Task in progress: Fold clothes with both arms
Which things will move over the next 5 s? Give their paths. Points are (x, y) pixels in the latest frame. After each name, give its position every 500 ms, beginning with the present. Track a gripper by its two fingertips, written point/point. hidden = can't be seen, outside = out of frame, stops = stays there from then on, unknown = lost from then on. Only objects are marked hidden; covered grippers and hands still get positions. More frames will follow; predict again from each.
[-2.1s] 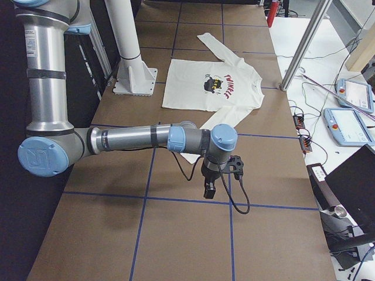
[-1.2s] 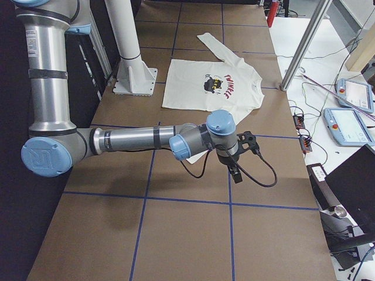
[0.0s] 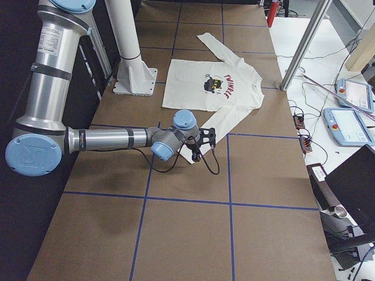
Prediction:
robot's right gripper: (199, 148)/(199, 159) (195, 152)/(195, 161) (193, 156)/(193, 165) (192, 158)/(192, 167) (193, 159)/(193, 163) (195, 155)/(195, 155) (208, 124)/(208, 124) (228, 78)/(228, 78) (240, 47)/(240, 47) (235, 49)/(235, 49) (234, 43)/(234, 47)

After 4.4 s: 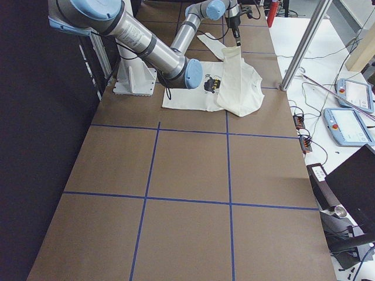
robot's left gripper: outside outside outside (231, 1)/(225, 5) (214, 17)/(208, 21) (206, 28)/(200, 33) (204, 31)/(197, 36) (203, 33)/(196, 37) (202, 34)/(196, 38) (201, 35)/(198, 38) (201, 37)/(201, 37)
robot's right gripper: (236, 48)/(236, 48) (234, 46)/(234, 48) (238, 38)/(237, 46) (250, 50)/(251, 59) (254, 76)/(259, 87) (249, 85)/(254, 97) (247, 86)/(252, 98) stops

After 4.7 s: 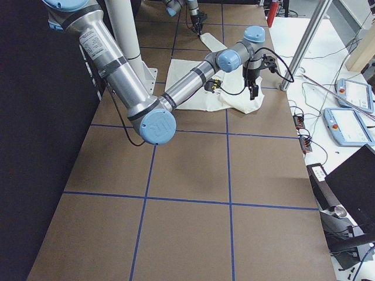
robot's left gripper: (200, 36)/(199, 37) (204, 36)/(204, 36) (226, 30)/(226, 30) (242, 29)/(242, 29) (247, 52)/(246, 52) (237, 73)/(237, 73) (227, 85)/(227, 85) (224, 90)/(224, 90) (230, 81)/(226, 87) (229, 60)/(224, 67) (213, 44)/(209, 49)
robot's right gripper: (246, 87)/(252, 99) (246, 88)/(252, 100) (246, 90)/(251, 103) (245, 93)/(250, 106) (245, 95)/(250, 108) (245, 97)/(249, 109) (245, 97)/(249, 110) (245, 97)/(249, 110) (244, 96)/(249, 108) (232, 87)/(234, 99) (197, 81)/(195, 93)

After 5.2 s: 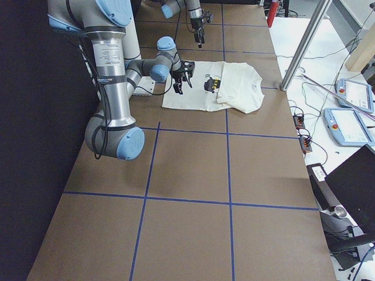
robot's left gripper: (205, 44)/(201, 48) (186, 53)/(185, 56) (179, 56)/(178, 59) (176, 58)/(176, 61) (175, 58)/(174, 62) (174, 60)/(173, 61) (174, 60)/(174, 60) (174, 61)/(174, 61) (176, 60)/(176, 60) stops
robot's right gripper: (186, 82)/(183, 94) (175, 82)/(171, 94) (174, 85)/(170, 97) (174, 85)/(170, 97) (174, 85)/(170, 97) (174, 85)/(170, 97) (174, 86)/(170, 98) (169, 95)/(165, 105) (167, 100)/(163, 108) stops

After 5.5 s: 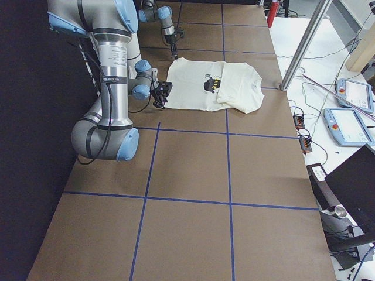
cream long-sleeve printed shirt: (215, 85) (215, 85) (215, 85) (210, 82) (203, 77) (208, 79) (213, 81) (214, 82) stops
robot's left gripper: (177, 59)/(177, 59) (177, 59)/(177, 59) (177, 59)/(177, 59) (176, 54)/(176, 54) (170, 29)/(170, 29) (184, 26)/(184, 26) (213, 31)/(213, 31) (227, 47)/(227, 47) (230, 56)/(230, 56) (229, 55)/(228, 58) (217, 47)/(214, 53)
robot's right gripper: (166, 103)/(164, 109) (165, 103)/(163, 108) (164, 105)/(164, 105) (165, 98)/(165, 98) (159, 78)/(159, 78) (172, 69)/(172, 69) (206, 77)/(206, 78) (227, 90)/(227, 90) (232, 101)/(232, 101) (232, 97)/(230, 103) (232, 91)/(230, 101)

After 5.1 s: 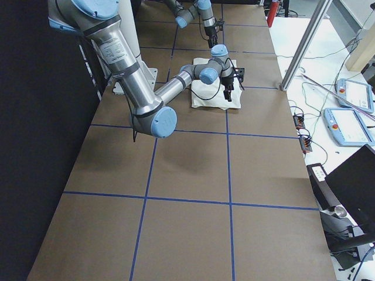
cream long-sleeve printed shirt: (216, 83) (216, 83) (216, 83) (216, 83) (217, 82) (222, 77) (227, 73) (232, 72) (237, 71) stops
robot's left gripper: (215, 48)/(212, 53) (200, 56)/(199, 59) (195, 59)/(194, 63) (195, 61)/(195, 62) (198, 59)/(198, 59) (219, 51)/(219, 51) (248, 52)/(248, 52) (257, 48)/(257, 50) (254, 40)/(252, 46) stops
robot's right gripper: (232, 91)/(230, 101) (232, 91)/(230, 101) (232, 91)/(230, 101) (232, 91)/(230, 101) (231, 89)/(229, 100) (231, 89)/(229, 100) (231, 87)/(229, 98) (230, 83)/(228, 94) (232, 75)/(229, 84) (231, 76)/(229, 83) (229, 80)/(227, 86)

